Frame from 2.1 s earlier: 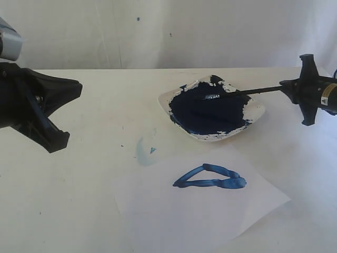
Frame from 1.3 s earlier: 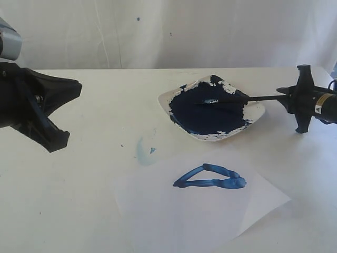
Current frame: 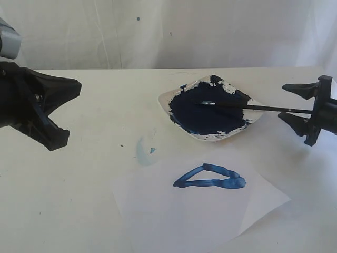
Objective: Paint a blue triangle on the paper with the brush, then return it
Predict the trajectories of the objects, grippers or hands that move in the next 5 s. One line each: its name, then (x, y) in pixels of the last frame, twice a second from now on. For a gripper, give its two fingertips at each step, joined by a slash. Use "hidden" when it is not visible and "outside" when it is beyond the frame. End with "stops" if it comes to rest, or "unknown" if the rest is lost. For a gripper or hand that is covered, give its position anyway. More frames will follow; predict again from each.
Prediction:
robot's left gripper: (73, 83)/(75, 84) (73, 83)/(75, 84) (73, 82)/(74, 84) (85, 97)/(86, 99) (90, 107)/(91, 109) stops
robot's right gripper: (286, 86)/(281, 112) (288, 84)/(284, 111) (302, 44)/(302, 44) (314, 12)/(314, 12) (314, 11)/(314, 11) outside outside outside outside outside outside

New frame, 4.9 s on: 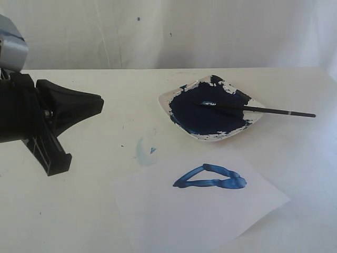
robot's left gripper: (90, 107)/(91, 110) (90, 107)/(91, 110) (90, 107)/(91, 110) (90, 107)/(91, 110) (90, 107)/(91, 110) (90, 107)/(91, 110) (89, 106)/(90, 109) outside outside outside outside

